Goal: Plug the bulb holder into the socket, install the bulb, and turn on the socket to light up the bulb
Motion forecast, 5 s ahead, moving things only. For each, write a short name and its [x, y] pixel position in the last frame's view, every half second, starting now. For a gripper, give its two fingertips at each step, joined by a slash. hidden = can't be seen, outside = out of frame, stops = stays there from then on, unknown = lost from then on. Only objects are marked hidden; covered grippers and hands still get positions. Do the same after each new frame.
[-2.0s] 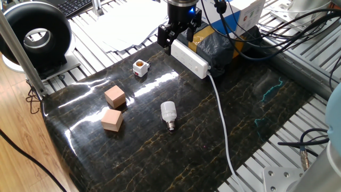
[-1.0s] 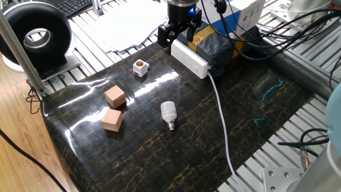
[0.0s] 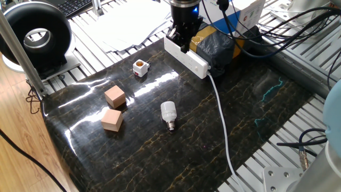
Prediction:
gripper: [186, 51]/[186, 51] [176, 56]/[176, 56] [177, 55]/[178, 54] [177, 53]/[178, 53] [177, 51]/[177, 51] [173, 51]/[173, 51] [178, 54]/[178, 54] [177, 57]/[177, 56] [173, 55]/[175, 52] [168, 46]/[169, 44] [160, 39]/[161, 37]

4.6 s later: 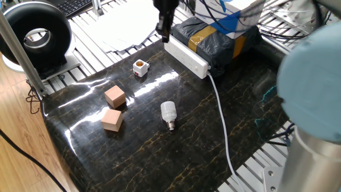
gripper: [165, 43]/[166, 41] [159, 38]/[161, 35] [159, 38]/[159, 33] [152, 40]/[149, 33] [146, 45]/[142, 39] [151, 48]/[145, 41] [149, 47]/[141, 41] [145, 51]/[135, 45] [142, 57]/[132, 52] [144, 61]/[131, 55] [145, 64]/[131, 57]

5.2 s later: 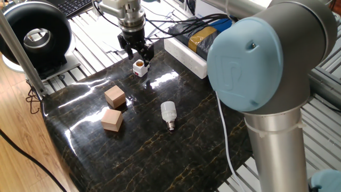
white bulb holder with red switch: [141, 68] [141, 68] [140, 68] [140, 68] [140, 68] [140, 68] [139, 68] [139, 68] [139, 67] [142, 62] [150, 59]
gripper: [146, 65]/[132, 59] [146, 68]/[133, 62] [145, 70]/[133, 63] [144, 70]/[132, 64] [143, 71]/[132, 65] [144, 71]/[133, 66] [144, 72]/[133, 66] [143, 73]/[134, 68] [140, 70]/[138, 69] [143, 64]/[143, 64] [153, 62]/[153, 61]

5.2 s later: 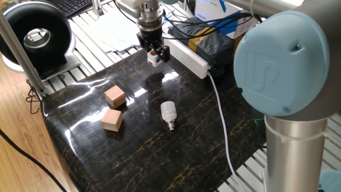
white bulb holder with red switch: [155, 58] [157, 59] [163, 63] [168, 65] [172, 66] stops
gripper: [155, 61]/[154, 61] [157, 62]/[157, 62] [162, 66]/[161, 66] [168, 69]/[168, 69] [171, 69]/[171, 69] [174, 69]/[174, 69] [174, 70]/[174, 70] [174, 71]/[174, 70] [174, 66]/[173, 66] [171, 67]/[171, 67] [172, 69]/[172, 69]

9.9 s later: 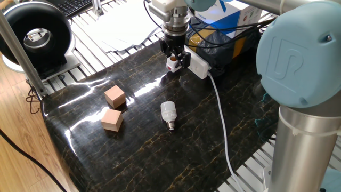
gripper: [173, 67]/[173, 67] [174, 66]/[174, 66] [175, 67]/[175, 67] [176, 67]/[176, 66] [177, 65]/[177, 65] [178, 64]/[178, 64] [179, 63]/[179, 63] [178, 65]/[177, 64] [179, 62]/[178, 62] [177, 64]/[177, 64] [179, 62]/[179, 62]

